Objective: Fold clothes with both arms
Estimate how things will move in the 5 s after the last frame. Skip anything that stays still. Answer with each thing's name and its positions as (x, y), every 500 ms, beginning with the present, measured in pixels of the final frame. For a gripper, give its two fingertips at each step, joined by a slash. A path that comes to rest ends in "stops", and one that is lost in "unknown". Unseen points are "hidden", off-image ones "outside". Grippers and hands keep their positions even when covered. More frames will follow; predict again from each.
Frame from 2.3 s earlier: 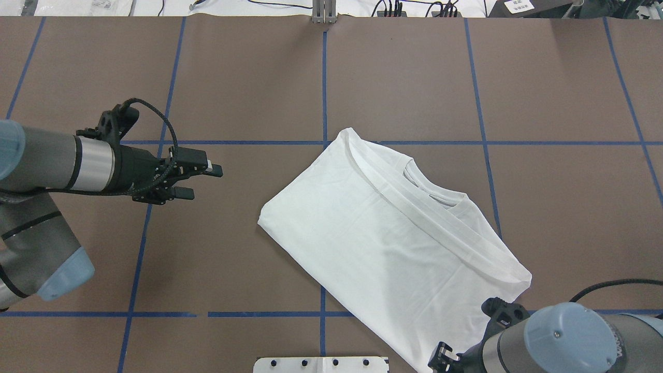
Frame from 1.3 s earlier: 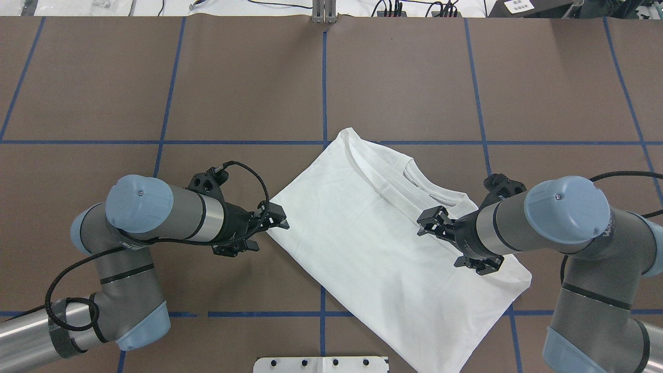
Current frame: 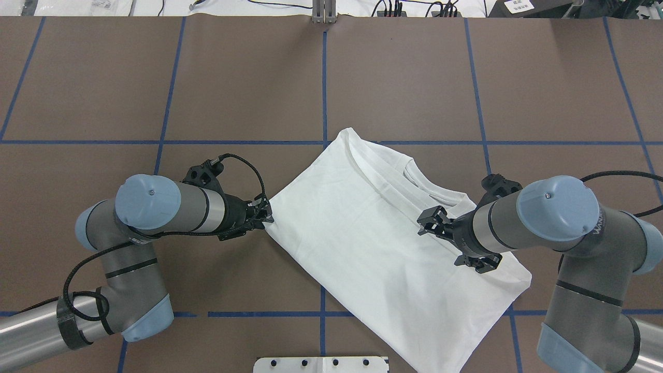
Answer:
white T-shirt: (399, 247) (388, 240) (354, 209) (334, 179) (328, 170) stops
robot's left gripper: (265, 223)/(272, 218) (256, 199)/(256, 199) (260, 123)/(260, 123) (266, 73)/(266, 72) (276, 61)/(276, 60) (231, 58)/(249, 49) (215, 60)/(233, 51) stops
robot's right gripper: (422, 232)/(455, 260) (421, 232)/(454, 260) (421, 228)/(453, 255) (410, 218)/(442, 245) (395, 223)/(427, 248) (370, 234)/(407, 249) (357, 249)/(398, 247) (368, 257)/(405, 245) (376, 261)/(412, 247) (402, 246)/(439, 231) (411, 249)/(452, 243)

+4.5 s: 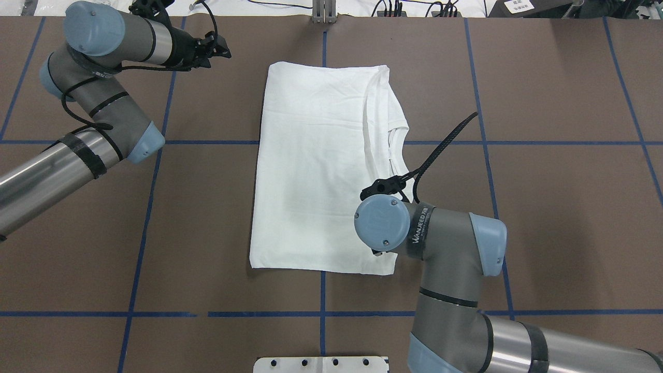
white T-shirt: (327, 169) (327, 169) (327, 169) (327, 169) (327, 169) (327, 169) (328, 169) (331, 174) (333, 178) stops
robot's left gripper: (211, 63)/(230, 54) (213, 61)/(232, 52) (213, 61)/(232, 51) (214, 60)/(233, 51) (212, 62)/(231, 52) (212, 62)/(231, 52) (214, 62)/(233, 52) (226, 113)/(243, 101) (246, 210)/(263, 196) (250, 272)/(269, 259) (252, 278)/(266, 269)
robot's right gripper: (405, 246)/(442, 231) (409, 248)/(451, 244) (378, 245)/(413, 268) (370, 246)/(395, 277) (374, 248)/(395, 276) (381, 259)/(387, 266) (382, 261)/(383, 263) (387, 264)/(388, 265) (386, 269)/(388, 270) stops

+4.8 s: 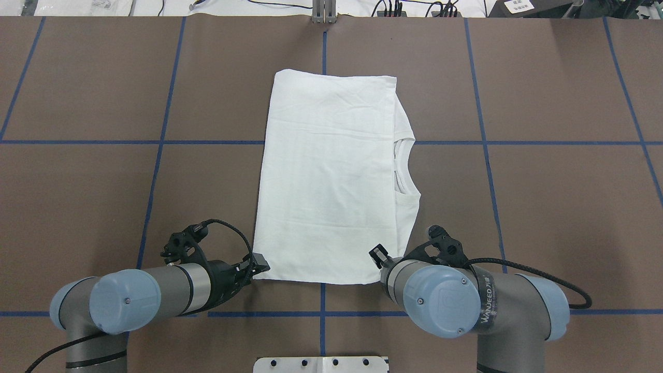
white T-shirt: (334, 179) (335, 190) (336, 200) (336, 231) (332, 216) (334, 195) (337, 185) stops
robot's left gripper: (250, 279)/(267, 267) (262, 274)/(263, 273) (272, 298)/(273, 297) (278, 330)/(279, 330) (278, 291)/(279, 290) (273, 192)/(274, 192) (263, 150)/(264, 150) (229, 109)/(247, 102) (185, 78)/(207, 73) (64, 51)/(86, 55) outside
robot's right gripper: (386, 270)/(387, 272) (385, 272)/(387, 274) (387, 295)/(388, 296) (394, 317)/(395, 319) (399, 250)/(400, 252) (395, 176)/(396, 177) (387, 139)/(389, 141) (395, 95)/(415, 106) (455, 68)/(490, 81) (597, 58)/(635, 62) outside

